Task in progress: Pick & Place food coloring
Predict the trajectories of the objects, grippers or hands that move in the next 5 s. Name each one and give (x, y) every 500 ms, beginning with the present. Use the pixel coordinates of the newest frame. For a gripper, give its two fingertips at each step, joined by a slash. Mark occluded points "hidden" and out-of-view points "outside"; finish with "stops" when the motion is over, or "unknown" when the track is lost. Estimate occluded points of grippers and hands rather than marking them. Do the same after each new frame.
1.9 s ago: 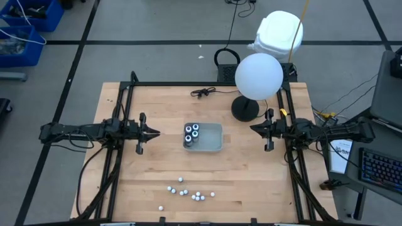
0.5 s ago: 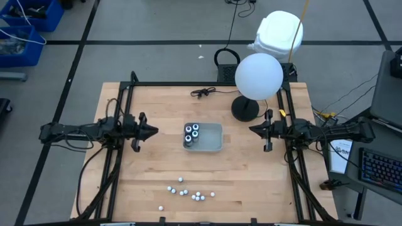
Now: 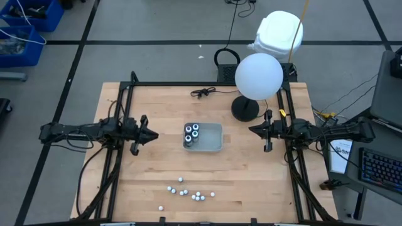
robot's left gripper: (159, 135)/(159, 137) (161, 135)/(160, 137) (161, 135)/(160, 137) (161, 135)/(160, 137) (161, 134)/(160, 136) (158, 134)/(157, 136) (169, 153)/(168, 155) (169, 189)/(169, 191) (165, 203)/(165, 210) (164, 204)/(163, 215) (163, 203)/(161, 215)

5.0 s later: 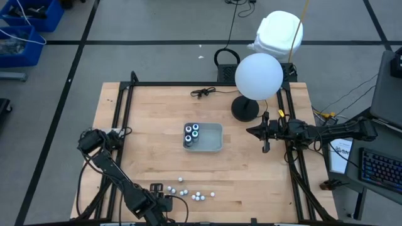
robot's left gripper: (163, 203)/(161, 215) (163, 203)/(162, 214) (163, 206)/(163, 212) (162, 208)/(162, 211) (168, 205)/(167, 208) (197, 162)/(196, 165) (215, 126)/(214, 129) (213, 131)/(213, 134) (215, 132)/(215, 135) (218, 134)/(217, 137) (217, 136)/(217, 138)

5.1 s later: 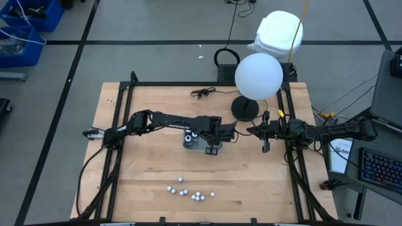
robot's left gripper: (217, 136)/(217, 138) (217, 134)/(217, 139) (214, 128)/(214, 136) (178, 130)/(178, 132) (172, 152)/(172, 152) (171, 153)/(171, 153) (161, 144)/(161, 144) (160, 146)/(160, 146) (161, 148)/(161, 149) (161, 146)/(161, 147) (162, 144)/(162, 145)

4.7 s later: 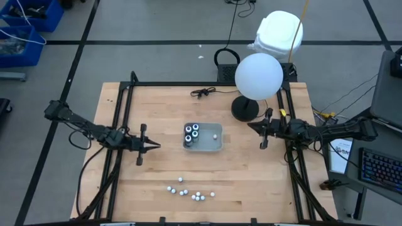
robot's left gripper: (161, 146)/(161, 147) (164, 143)/(164, 143) (176, 154)/(176, 155) (181, 176)/(181, 180) (182, 173)/(181, 182) stops

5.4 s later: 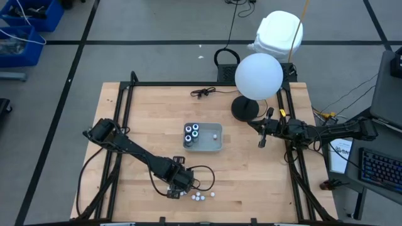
small white-capped food coloring bottle: hidden hidden (174, 163) (167, 155) (170, 148) (181, 145) hidden hidden hidden hidden (209, 140)
robot's left gripper: (183, 176)/(182, 183) (181, 179)/(180, 181) (177, 162)/(175, 165) (164, 151)/(163, 154) (166, 145)/(166, 148) (198, 148)/(197, 152) (213, 137)/(212, 140) (212, 136)/(212, 139) (211, 138)/(211, 141) (211, 139)/(210, 142) (212, 134)/(211, 141)

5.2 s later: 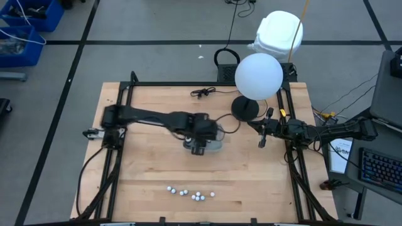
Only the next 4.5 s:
robot's left gripper: (208, 132)/(207, 140) (170, 128)/(170, 134) (165, 143)/(165, 143) (166, 144)/(166, 144) (161, 138)/(161, 138) (162, 137)/(162, 138) stops
robot's right gripper: (247, 123)/(247, 123) (247, 123)/(247, 123) (247, 123)/(247, 123) (247, 123)/(247, 123) (247, 124)/(247, 124) (247, 124)/(247, 124) (247, 124)/(247, 124) (246, 127)/(246, 127) (234, 150)/(234, 150) (213, 184)/(213, 184)

